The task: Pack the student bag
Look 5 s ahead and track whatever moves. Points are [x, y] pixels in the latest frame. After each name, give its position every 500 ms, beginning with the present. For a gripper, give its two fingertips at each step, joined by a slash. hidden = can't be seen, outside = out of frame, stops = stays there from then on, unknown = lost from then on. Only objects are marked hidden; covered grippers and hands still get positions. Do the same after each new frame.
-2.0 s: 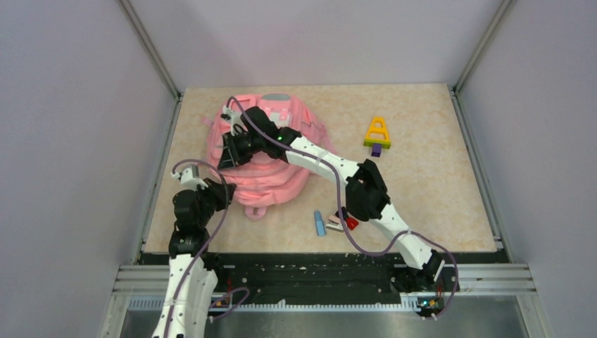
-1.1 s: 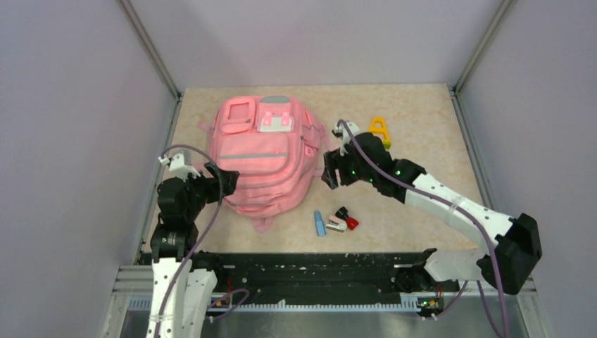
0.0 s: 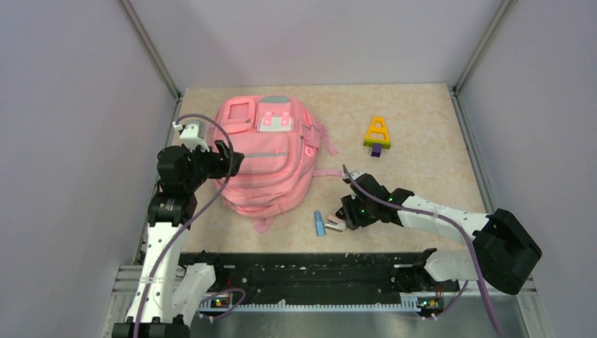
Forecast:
red and black stamp: [347, 218] [345, 214] [344, 212] [342, 212] [332, 206] [310, 191] hidden hidden [279, 161] [276, 162] [274, 162]
robot's left gripper: [222, 155]/[242, 154] [251, 162]/[270, 173] [245, 156]/[265, 171] [238, 146]/[261, 159] [245, 149]/[257, 156] [260, 159]/[260, 159] [268, 161]/[268, 161] [270, 159]/[270, 159] stops
robot's right gripper: [348, 224]/[359, 220] [348, 219]/[352, 217] [347, 216]/[352, 214] [345, 216]/[350, 214] [336, 211]/[340, 209] [301, 188]/[305, 187] [286, 180]/[290, 180] [279, 161]/[283, 161] [275, 152]/[287, 153] [308, 176]/[320, 171] [331, 217]/[345, 209]

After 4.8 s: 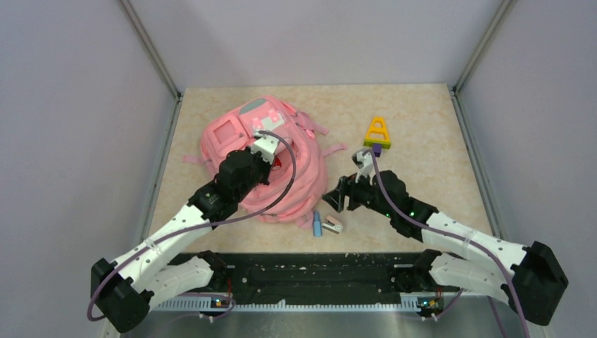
small pink and white stapler: [332, 224] [332, 224] [332, 225] [334, 223] [325, 198] [295, 162] hidden [277, 166] stops
robot's right gripper: [324, 196]/[337, 189] [329, 223]/[343, 213] [328, 227]/[338, 217] [330, 227]/[336, 221] [334, 203]/[341, 198] [291, 164]/[298, 159] [274, 151]/[280, 147] [270, 156]/[286, 146] [305, 176]/[318, 168] [318, 228]/[332, 223] [314, 230]/[324, 226]

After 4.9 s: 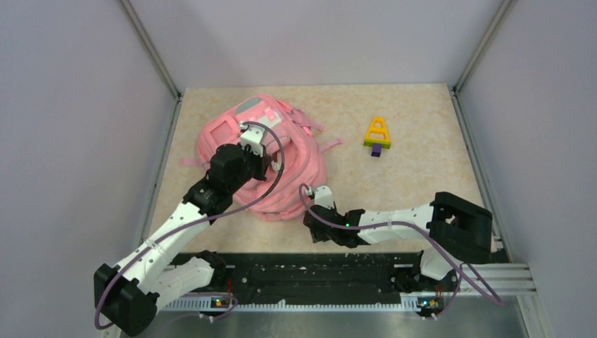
light blue highlighter: hidden hidden [309, 179] [284, 156] hidden hidden hidden hidden hidden hidden hidden
robot's left gripper: [271, 157]/[271, 157] [271, 156]/[271, 156] [271, 156]/[271, 156] [271, 157]/[271, 157] [269, 155]/[269, 155] [269, 148]/[288, 155] [234, 180]/[252, 170] [230, 187]/[245, 173] [235, 185]/[239, 181] [238, 178]/[239, 177] [228, 171]/[228, 171]
robot's right gripper: [313, 230]/[325, 226] [331, 223]/[335, 222] [311, 178]/[314, 177] [287, 156]/[290, 155] [280, 152]/[289, 147] [304, 161]/[320, 152] [283, 200]/[297, 190] [247, 196]/[260, 188] [260, 189]/[260, 189] [289, 175]/[289, 175] [327, 138]/[327, 138]

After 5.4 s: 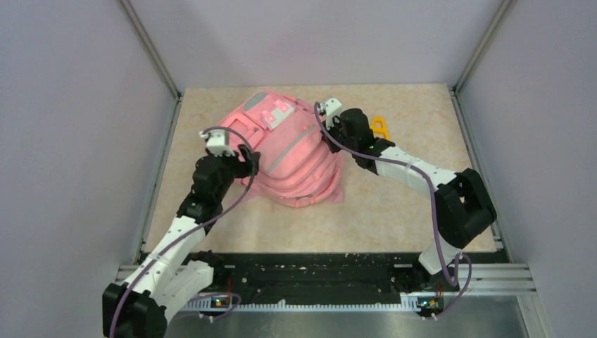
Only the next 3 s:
pink backpack: [283, 148] [278, 149] [274, 151] [265, 157] [247, 164] stops
robot's left gripper: [239, 154]/[258, 153] [292, 149]/[311, 163] [304, 149]/[304, 149] [284, 164]/[284, 164] [272, 168]/[272, 168] [254, 160]/[279, 166] [201, 144]/[228, 136]
robot's right gripper: [323, 137]/[323, 137] [319, 143]/[319, 143] [320, 145]/[320, 145] [303, 141]/[303, 141] [287, 141]/[289, 140] [333, 127]/[351, 119] [396, 127]/[427, 129]

